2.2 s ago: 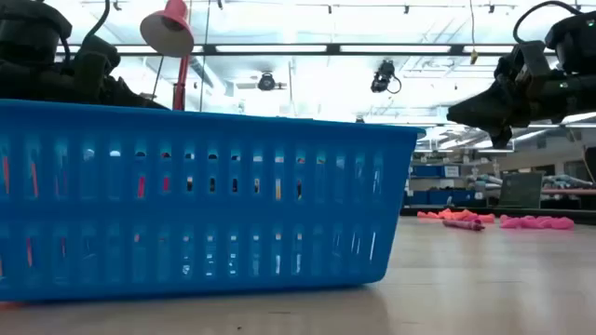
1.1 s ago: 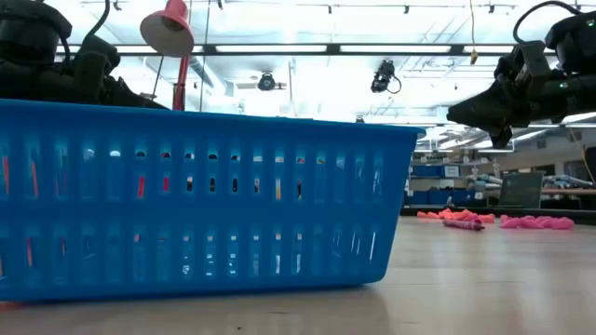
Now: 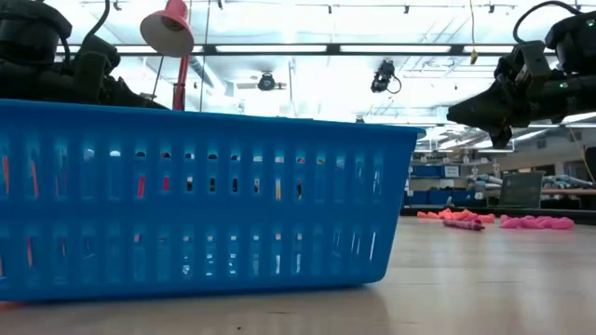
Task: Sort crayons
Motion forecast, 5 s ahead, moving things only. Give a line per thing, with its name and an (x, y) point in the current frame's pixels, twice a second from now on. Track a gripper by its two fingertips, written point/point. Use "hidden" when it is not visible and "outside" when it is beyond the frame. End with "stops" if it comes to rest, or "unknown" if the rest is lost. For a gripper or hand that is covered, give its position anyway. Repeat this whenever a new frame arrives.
robot's left gripper: (171, 113)/(171, 113) (171, 113)/(171, 113) (171, 113)/(171, 113) (173, 92)/(173, 92) (172, 64)/(172, 63) (168, 33)/(166, 26) (189, 47)/(188, 28) (176, 72)/(179, 54) (176, 73)/(178, 56) (185, 48)/(185, 28) (186, 50)/(187, 31)
robot's right gripper: (448, 113)/(447, 117) (448, 113)/(447, 118) (448, 113)/(447, 117) (448, 113)/(447, 117) (446, 87)/(445, 92) (458, 36)/(456, 43) (411, 67)/(411, 73) (376, 114)/(378, 118) (335, 151)/(337, 154) (288, 187)/(292, 190) (290, 210)/(292, 211)

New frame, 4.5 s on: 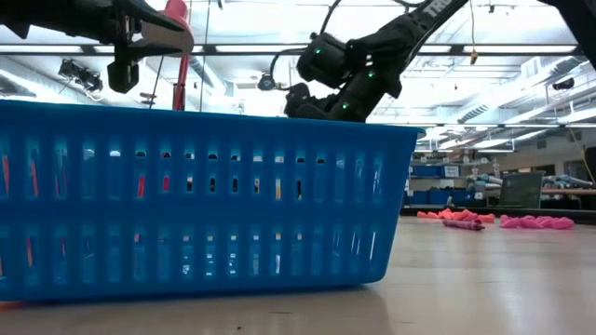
robot's left gripper: (185, 48)/(185, 28) (186, 50)/(187, 31) (190, 58)/(191, 40) (189, 57)/(191, 38) (185, 67)/(187, 49) (186, 94)/(186, 80) (215, 93)/(215, 80) (229, 92)/(229, 77) (239, 97)/(239, 86) stops
robot's right gripper: (288, 187)/(292, 190) (290, 210)/(292, 211) (291, 219)/(293, 219) (294, 224)/(295, 224) (300, 213)/(300, 213) (269, 136)/(270, 137) (248, 96)/(249, 97) stops

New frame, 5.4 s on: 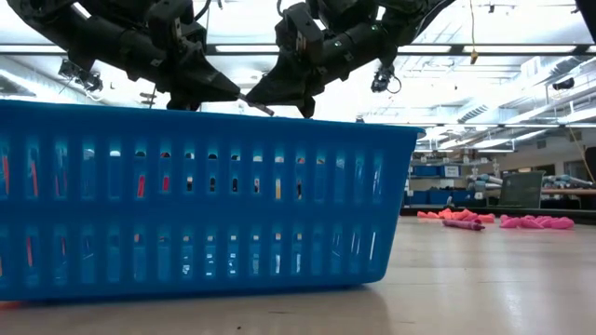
robot's left gripper: (239, 94)/(239, 91) (210, 109)/(210, 105) (162, 137)/(165, 135) (157, 167)/(159, 164) (155, 181)/(167, 172) (234, 140)/(243, 129) (273, 153)/(281, 145) (267, 191)/(280, 186) (226, 201)/(240, 199) (213, 211)/(228, 210) (216, 219)/(231, 219)
robot's right gripper: (249, 97)/(249, 100) (279, 99)/(282, 109) (310, 135)/(313, 142) (309, 132)/(310, 139) (309, 132)/(311, 139) (315, 136)/(317, 143) (357, 141)/(357, 147) (369, 126)/(368, 132) (358, 114)/(357, 120) (354, 111)/(353, 117) (353, 109)/(352, 115)

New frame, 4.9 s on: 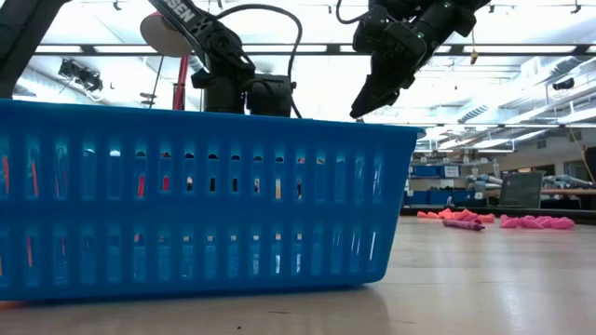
robot's left gripper: (215, 218)/(230, 218) (218, 222)/(230, 221) (240, 221)/(252, 218) (229, 209)/(240, 206) (234, 210)/(240, 209) (234, 217)/(240, 217) (237, 218)/(243, 219) (256, 209)/(263, 209) (225, 211)/(230, 212) (212, 218)/(215, 219) (211, 225)/(212, 226)
robot's right gripper: (353, 109)/(352, 116) (351, 107)/(349, 113) (351, 107)/(349, 113) (350, 106)/(348, 112) (348, 104)/(346, 110) (346, 103)/(345, 110) (345, 102)/(344, 108) stops

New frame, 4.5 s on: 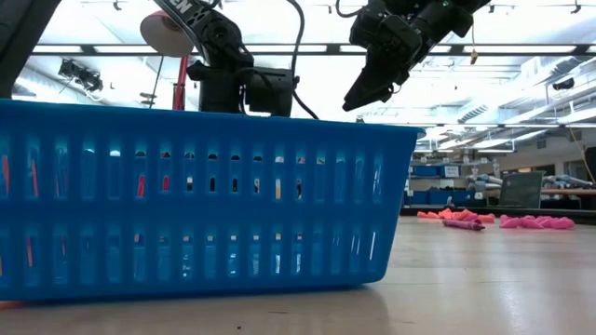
robot's left gripper: (212, 218)/(215, 219) (211, 225)/(212, 226) (213, 224)/(214, 224) (235, 182)/(236, 181) (198, 140)/(200, 140) (157, 166)/(159, 166) (149, 200)/(151, 200) (148, 201)/(159, 201) (224, 160)/(235, 155) (248, 174)/(254, 171) (239, 205)/(245, 205)
robot's right gripper: (346, 101)/(344, 108) (343, 99)/(343, 106) (343, 99)/(343, 107) (343, 101)/(343, 108) (344, 101)/(343, 108) (344, 101)/(343, 107) (343, 100)/(342, 107) (343, 100)/(342, 106) (341, 98)/(340, 104) (336, 93)/(335, 99) (337, 93)/(336, 100)

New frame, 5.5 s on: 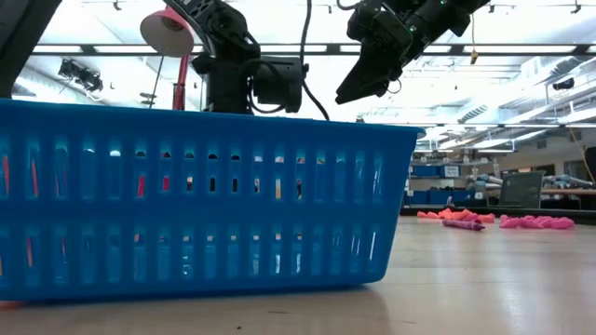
robot's left gripper: (222, 213)/(229, 214) (219, 218)/(224, 220) (218, 219)/(221, 220) (225, 219)/(225, 219) (225, 212)/(225, 212) (231, 199)/(232, 199) (228, 200)/(234, 201) (226, 199)/(231, 201) (216, 206)/(220, 208) (208, 221)/(211, 224) (229, 200)/(232, 201)

